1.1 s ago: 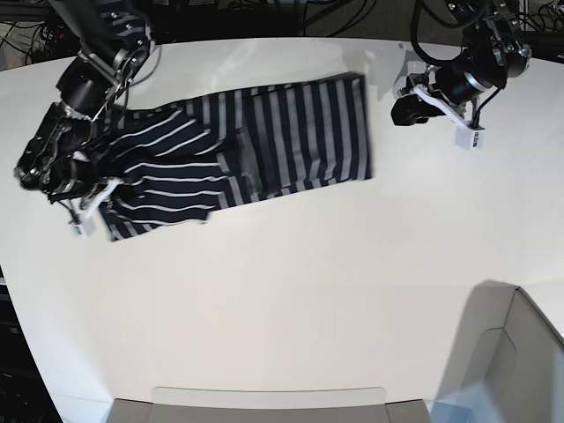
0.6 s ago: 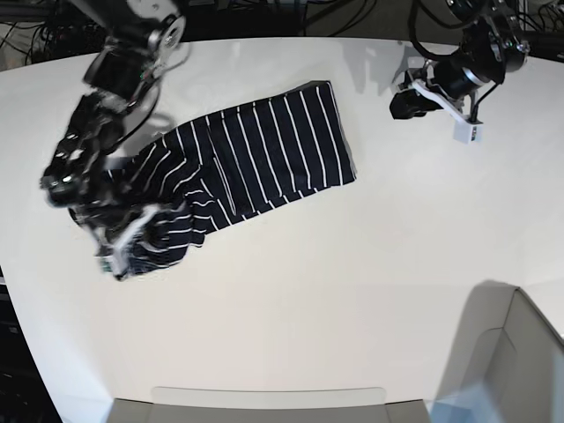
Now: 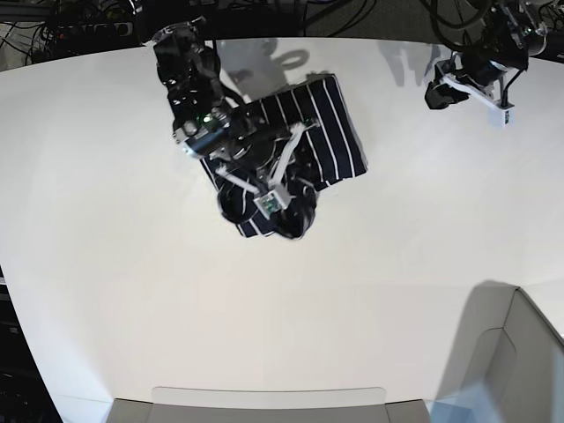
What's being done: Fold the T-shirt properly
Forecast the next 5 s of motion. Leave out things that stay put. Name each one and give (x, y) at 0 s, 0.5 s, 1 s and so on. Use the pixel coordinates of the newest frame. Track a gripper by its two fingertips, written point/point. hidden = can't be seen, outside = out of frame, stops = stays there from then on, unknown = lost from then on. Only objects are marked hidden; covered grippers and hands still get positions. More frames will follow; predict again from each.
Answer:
navy T-shirt with white stripes: (287, 152) (286, 148) (289, 148) (291, 146) (289, 140) (289, 139) (292, 140) (308, 144) (322, 157) (331, 160) (365, 191)
left gripper: (302, 182)/(297, 188) (329, 156)/(325, 163) (362, 113)/(360, 120) (305, 220)/(299, 225) (330, 118)/(327, 123) (273, 156)/(269, 162) (206, 185)/(202, 192) (252, 106)/(250, 113) (228, 131)/(224, 138) (167, 173)/(162, 178) (169, 166)/(164, 171)
right gripper: (426, 100)/(431, 108) (417, 99)/(421, 106) (418, 100)/(422, 108) (419, 101)/(423, 108) (449, 104)/(455, 111) (398, 105)/(402, 112) (328, 111)/(331, 118) (363, 149)/(367, 156) (373, 167)/(377, 174) (328, 108)/(330, 115) (391, 161)/(397, 166)

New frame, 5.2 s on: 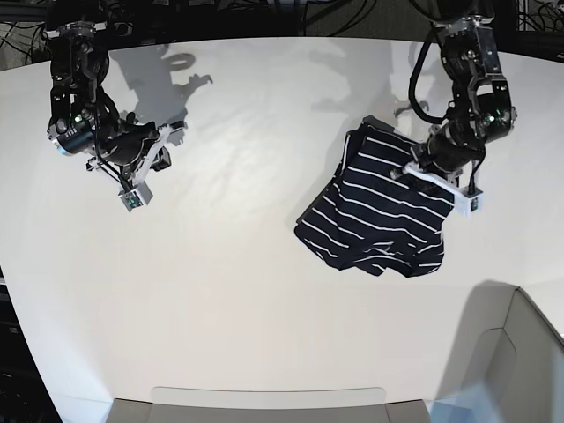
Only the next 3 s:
left gripper: (170, 163)/(165, 168) (174, 154)/(168, 160) (152, 182)/(146, 186) (147, 129)/(141, 131) (163, 71)/(157, 73) (172, 36)/(167, 39) outside
right gripper: (417, 182)/(423, 187) (392, 195)/(398, 199) (426, 222)/(433, 225) (471, 144)/(476, 144) (454, 86)/(459, 86) (444, 52)/(449, 52) outside

